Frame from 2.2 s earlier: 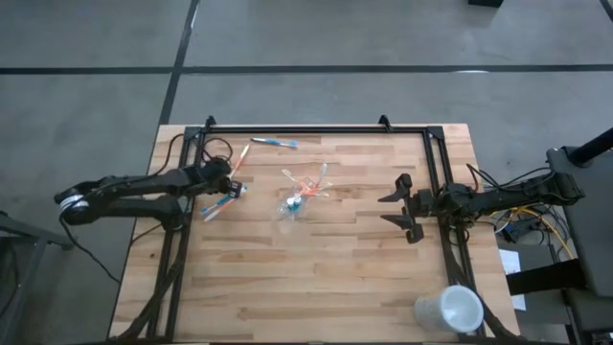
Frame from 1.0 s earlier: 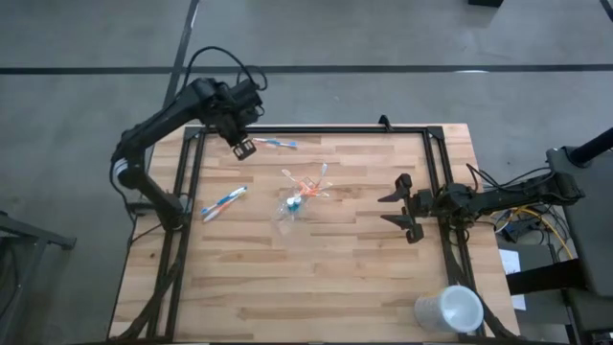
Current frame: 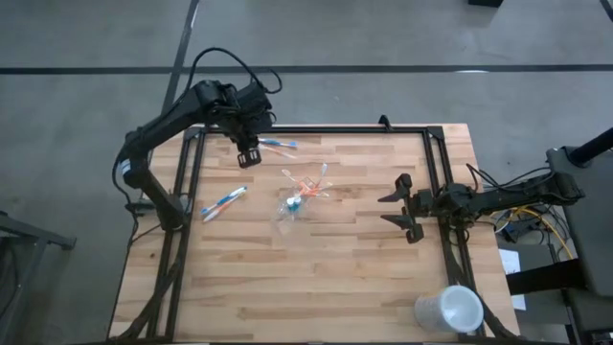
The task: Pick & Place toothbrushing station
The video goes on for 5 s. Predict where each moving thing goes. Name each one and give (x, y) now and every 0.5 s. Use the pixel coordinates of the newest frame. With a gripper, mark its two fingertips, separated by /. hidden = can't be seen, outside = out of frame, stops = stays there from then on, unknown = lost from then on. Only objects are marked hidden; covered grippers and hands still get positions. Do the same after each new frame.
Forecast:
orange and white toothbrush: (274, 149) (286, 164) (296, 179) stops
robot's left gripper: (255, 144)/(255, 145) (267, 154)/(267, 155) (273, 164)/(273, 165) (279, 167)/(279, 168) (282, 167)/(282, 169) (283, 162)/(285, 170) (287, 133)/(290, 143) (295, 125)/(298, 134) (298, 124)/(301, 131) (294, 129)/(296, 136) (293, 134)/(294, 142)

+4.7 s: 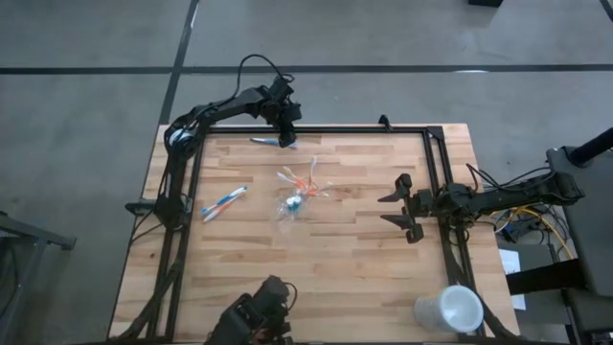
blue and white toothbrush: (274, 143) (274, 143) (274, 143) (269, 146) (270, 141) (277, 126) (279, 131) (273, 156) (275, 186) (280, 194) (290, 204)
robot's left gripper: (293, 130)/(295, 137) (293, 139)/(294, 146) (293, 143)/(294, 150) (292, 150)/(293, 150) (295, 147)/(296, 147) (304, 122)/(304, 122) (302, 116)/(302, 116) (291, 143)/(291, 143) (288, 174)/(288, 174) (290, 184)/(290, 184) (302, 195)/(301, 196)

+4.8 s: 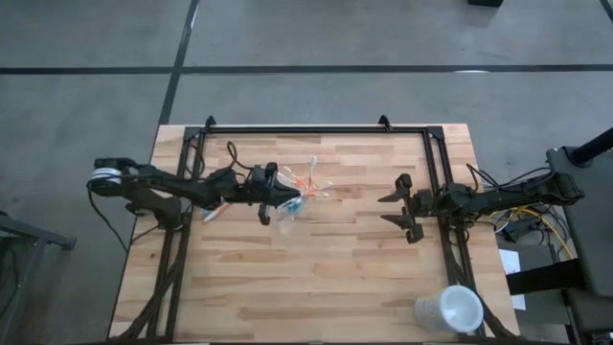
robot's left gripper: (300, 192)/(300, 192) (302, 199)/(302, 199) (302, 200)/(302, 202) (298, 191)/(298, 200) (273, 172)/(278, 179) (242, 179)/(250, 183) (227, 195)/(236, 196) (209, 206)/(218, 208) (207, 208)/(214, 212) (207, 208)/(213, 215) (207, 202)/(212, 207)

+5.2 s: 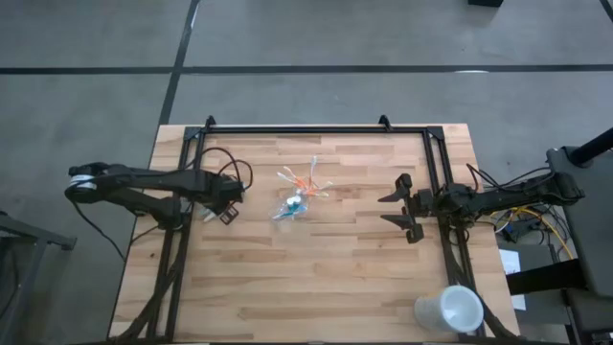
blue and white toothbrush: (224, 200) (224, 200) (224, 200) (224, 200) (225, 201) (230, 202) (246, 196) (249, 194) (253, 192) stops
orange and white toothbrush: (222, 207) (222, 207) (222, 207) (222, 207) (223, 208) (227, 212) (234, 215) stops
robot's left gripper: (215, 200)/(219, 205) (230, 182)/(235, 186) (239, 183)/(245, 186) (241, 183)/(249, 189) (239, 185)/(245, 192) (246, 187)/(247, 188) (265, 173)/(265, 174) (280, 170)/(281, 170) (259, 171)/(263, 173) (244, 195)/(251, 200) (241, 200)/(249, 204)

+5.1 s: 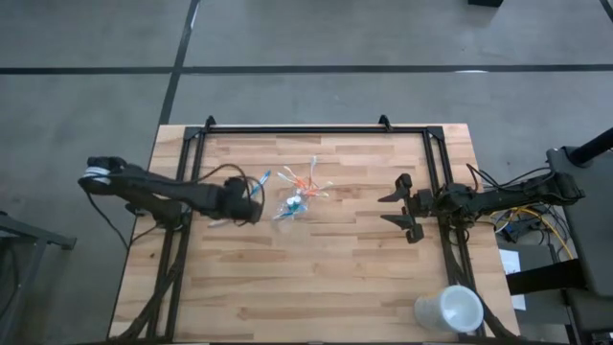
robot's left gripper: (240, 199)/(248, 203) (241, 209)/(249, 211) (237, 208)/(246, 211) (235, 196)/(242, 202) (224, 188)/(232, 194) (227, 185)/(235, 191) (230, 187)/(237, 193) (233, 190)/(240, 195) (230, 182)/(239, 179) (234, 187)/(239, 180) (232, 192)/(235, 185)

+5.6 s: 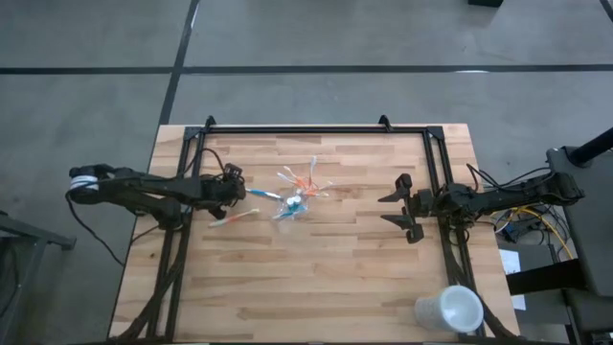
blue and white toothbrush: (262, 194) (260, 195) (260, 195) (261, 192) (262, 188) (264, 184) (267, 180) (273, 185) (280, 192) (284, 196) (284, 195)
robot's left gripper: (235, 188)/(238, 181) (236, 189)/(238, 184) (238, 188)/(240, 184) (240, 177)/(242, 174) (243, 161)/(247, 160) (251, 135)/(255, 135) (265, 141)/(269, 143) (273, 165)/(277, 168) (285, 175)/(288, 178) (287, 179)/(292, 183) (283, 167)/(292, 175)

